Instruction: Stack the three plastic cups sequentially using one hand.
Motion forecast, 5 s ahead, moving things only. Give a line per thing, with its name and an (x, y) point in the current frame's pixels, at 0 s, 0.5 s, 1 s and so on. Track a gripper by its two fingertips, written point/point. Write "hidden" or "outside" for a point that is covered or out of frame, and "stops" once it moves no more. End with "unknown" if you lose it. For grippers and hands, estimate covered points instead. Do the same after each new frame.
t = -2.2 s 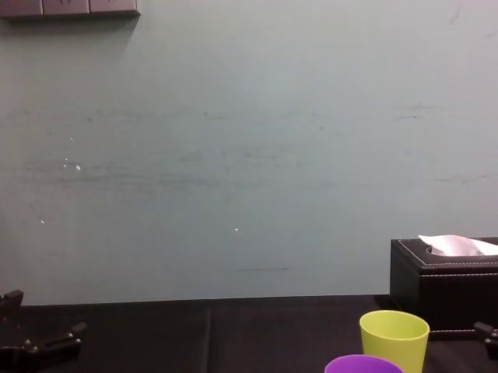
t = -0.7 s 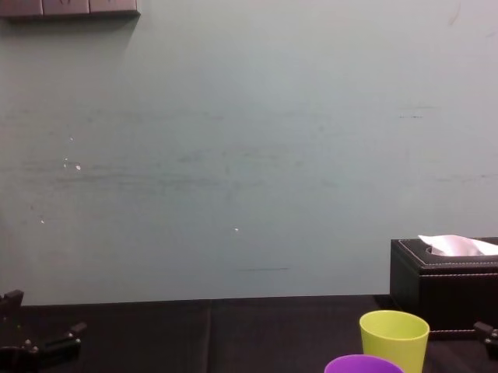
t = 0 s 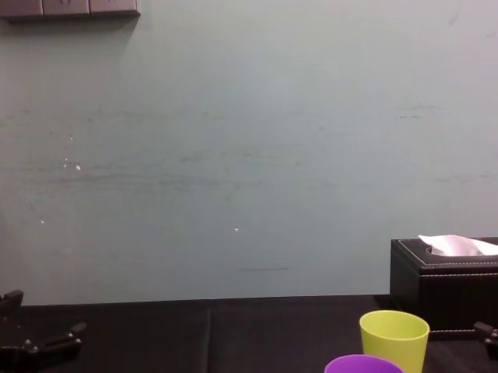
right gripper: (478, 329)/(496, 307) (478, 315)/(496, 294) outside outside outside outside outside outside outside outside outside

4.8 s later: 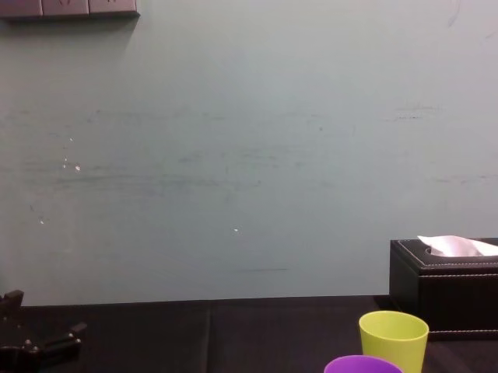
blue plastic cup: hidden hidden hidden hidden (492, 348) (467, 324) (436, 294) (409, 272) (401, 283) (396, 297) (397, 312)
right gripper: outside outside outside outside (482, 368)/(496, 350) (450, 334)/(475, 318) (410, 292)/(447, 278) (377, 262)/(422, 248) (369, 275)/(413, 260) (364, 291)/(408, 273) (364, 307)/(408, 287)

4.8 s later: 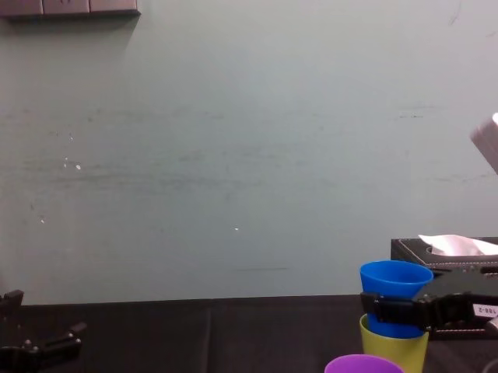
blue plastic cup: (396, 307) (398, 319) (398, 319) (397, 330) (395, 340) stops
right gripper: (363, 302)/(408, 283) (365, 314)/(409, 294) (365, 315)/(409, 295) (377, 307)/(425, 284) (389, 298)/(440, 273) outside outside outside outside outside outside

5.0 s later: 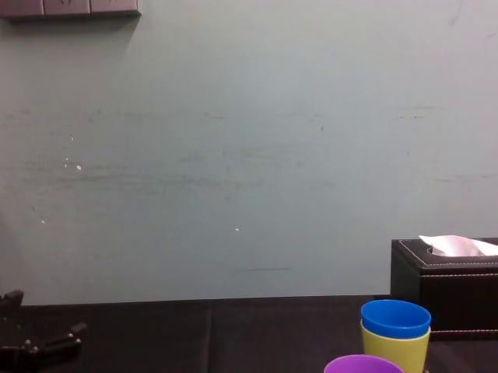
purple plastic cup: (364, 368) (364, 368) (364, 368) (364, 368) (365, 366) (375, 337) (389, 272) (394, 256) (395, 271) (394, 290) (393, 306)
right gripper: outside outside (331, 371)/(386, 367) (333, 371)/(380, 371) (332, 371)/(380, 369) (340, 334)/(391, 318) (354, 256)/(403, 240) (361, 239)/(407, 225) (362, 255)/(407, 240) (361, 275)/(406, 258) (361, 292)/(405, 275)

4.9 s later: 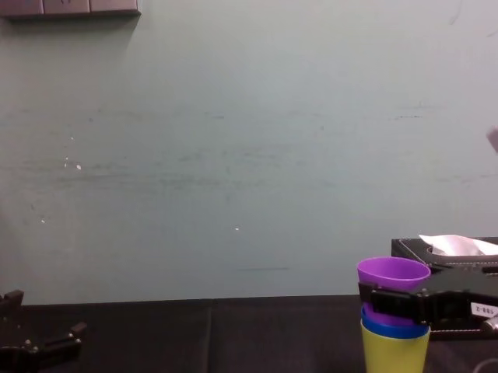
purple plastic cup: (393, 305) (393, 310) (392, 315) (393, 322) (394, 328) (395, 333) stops
right gripper: (361, 291)/(405, 274) (361, 297)/(405, 279) (360, 302)/(405, 284) (359, 303)/(407, 282) (357, 304)/(409, 280) (361, 297)/(416, 271) (386, 269)/(445, 249) (427, 291)/(478, 271) (452, 304)/(496, 283) stops

